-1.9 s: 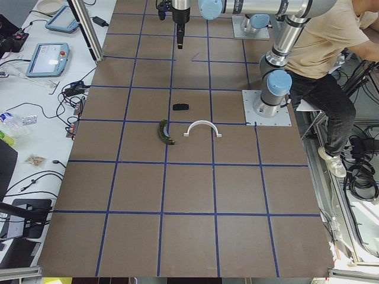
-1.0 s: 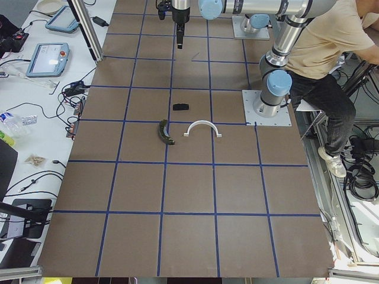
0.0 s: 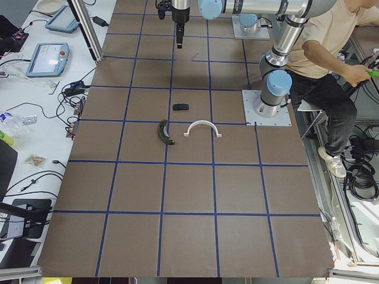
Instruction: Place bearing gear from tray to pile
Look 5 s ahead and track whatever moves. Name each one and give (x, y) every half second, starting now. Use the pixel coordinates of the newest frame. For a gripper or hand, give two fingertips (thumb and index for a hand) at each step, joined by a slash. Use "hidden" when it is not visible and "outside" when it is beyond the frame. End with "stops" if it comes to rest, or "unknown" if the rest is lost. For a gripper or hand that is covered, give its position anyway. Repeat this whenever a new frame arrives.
hand on the left: (371, 70)/(370, 78) (373, 68)/(371, 76) (375, 66)/(373, 74) (374, 64)/(373, 72) (368, 64)/(367, 71) (361, 64)/(360, 71) (355, 62)/(355, 69) (362, 68)/(362, 75) outside outside outside

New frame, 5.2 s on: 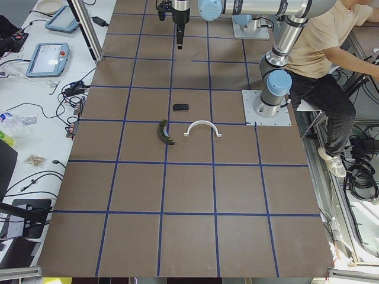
hand on the left: outside (377, 69)/(377, 76) (358, 69)/(358, 76) (339, 69)/(337, 76) (328, 69)/(326, 76) (319, 69)/(315, 76) (319, 73)/(315, 77) (319, 76)/(317, 80) (320, 79)/(320, 84) (321, 82)/(322, 88) (322, 83)/(323, 89)
hand on the right: outside outside outside outside outside (326, 61)/(327, 67) (320, 74)/(319, 80) (328, 71)/(327, 75) (352, 48)/(355, 46) (370, 30)/(375, 25) (368, 30)/(374, 25)
robot's left gripper: (180, 50)/(181, 38) (179, 52)/(180, 40) (180, 52)/(180, 40) (180, 53)/(181, 41) (180, 53)/(181, 41) (180, 53)/(181, 41) (180, 54)/(180, 42) (181, 55)/(181, 43) (178, 57)/(178, 47) (180, 65)/(180, 55) (183, 69)/(183, 59)
robot's right gripper: outside outside (161, 14)/(160, 12) (167, 35)/(167, 33) (178, 53)/(178, 51) (184, 62)/(184, 60) (184, 65)/(184, 62) (177, 56)/(178, 49) (169, 28)/(171, 21) (172, 5)/outside outside

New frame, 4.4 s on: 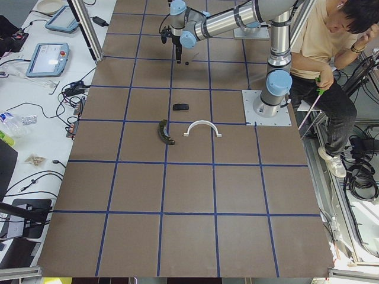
small black bearing gear: (187, 63) (187, 63) (187, 63) (187, 63) (185, 63) (184, 67) (183, 73) (186, 88) (190, 106) (193, 114) (193, 114)
hand on the right: (370, 30)/(375, 25) (368, 30)/(374, 25) (367, 30)/(373, 26) (364, 30)/(370, 25) (357, 28)/(361, 23) (353, 29)/(357, 24) (351, 31)/(355, 26) (355, 31)/(359, 25) (362, 30)/(367, 23) (358, 32)/(362, 25) (343, 36)/(347, 29)
robot's left gripper: (179, 63)/(179, 53) (182, 69)/(182, 59) (185, 70)/(186, 61) (186, 69)/(186, 63) (185, 67)/(185, 64) (181, 68)/(181, 64) (182, 80)/(182, 76) (187, 104)/(188, 100) (191, 117)/(192, 113) stops
robot's right gripper: (170, 10)/(171, 4) outside outside outside outside outside outside outside outside outside outside

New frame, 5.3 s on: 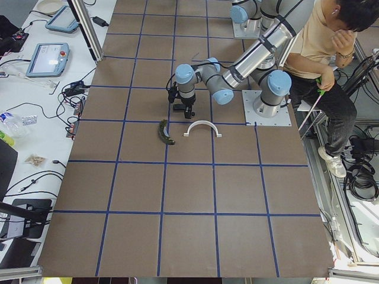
hand on the right: (334, 39)/(337, 31) (334, 36)/(338, 28) (334, 32)/(340, 24) (335, 34)/(340, 27) (335, 50)/(339, 48) (336, 66)/(338, 68) (335, 80)/(335, 86) (330, 89)/(327, 95) stops
robot's left gripper: (190, 118)/(192, 107) (184, 112)/(187, 99) (180, 92)/(182, 79) (178, 59)/(181, 48) (183, 47)/(185, 36) (183, 46)/(185, 34) (183, 46)/(185, 34) (184, 46)/(186, 34) (182, 47)/(184, 36) (177, 55)/(179, 44) (180, 65)/(181, 55)
robot's right gripper: outside outside (173, 2)/(173, 0) (175, 17)/(175, 16) (177, 37)/(178, 35) (182, 54)/(183, 52) (186, 64)/(186, 62) (183, 66)/(184, 61) (175, 45)/(177, 38) (175, 20)/(177, 13) (181, 2)/outside

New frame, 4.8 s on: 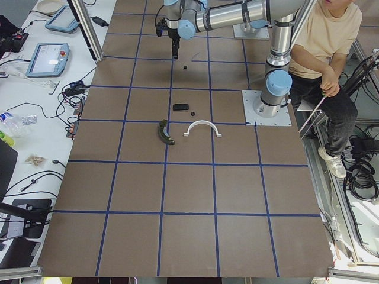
small black bearing gear: (185, 67) (185, 67) (185, 67) (185, 67) (185, 67) (185, 67) (183, 69) (178, 79) (173, 90) (174, 99) (179, 108)
hand on the left: (323, 87)/(324, 92) (324, 89)/(326, 94) (325, 92)/(326, 96) (314, 97)/(314, 102) (304, 102)/(302, 107) (297, 105)/(294, 110) stops
hand on the right: (329, 90)/(325, 95) (331, 91)/(327, 96) (332, 91)/(330, 96) (341, 84)/(339, 90) (349, 78)/(349, 84) (352, 76)/(353, 83) (346, 79)/(347, 86) (345, 75)/(347, 80) (343, 71)/(347, 75) stops
robot's left gripper: (177, 60)/(178, 50) (184, 70)/(184, 60) (186, 71)/(187, 61) (186, 71)/(186, 62) (186, 71)/(186, 64) (186, 70)/(186, 67) (181, 67)/(181, 65) (171, 73)/(171, 71) (170, 90)/(171, 87) (174, 105)/(175, 102) (181, 113)/(182, 110)
robot's right gripper: (179, 9)/(180, 2) outside stops

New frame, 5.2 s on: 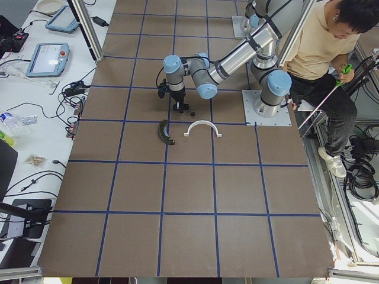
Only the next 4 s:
hand on the left: (295, 104)/(294, 109) (295, 105)/(294, 110) (296, 105)/(295, 111) (297, 105)/(295, 111) (301, 101)/(299, 107) (318, 73)/(321, 77) (335, 46)/(343, 46) (333, 45)/(341, 45) (332, 44)/(339, 44)
hand on the right: (345, 71)/(349, 74) (347, 72)/(352, 75) (350, 73)/(355, 76) (352, 74)/(357, 76) (350, 74)/(355, 76) (350, 74)/(355, 77) (349, 75)/(354, 78) (344, 79)/(348, 83) (338, 83)/(342, 88)
robot's left gripper: (183, 115)/(183, 112) (184, 116)/(184, 112) (184, 116)/(184, 113) (183, 117)/(184, 109) (181, 108)/(182, 96) (181, 83)/(182, 69) (185, 70)/(185, 57) (184, 57)/(183, 45) (184, 49)/(185, 37)

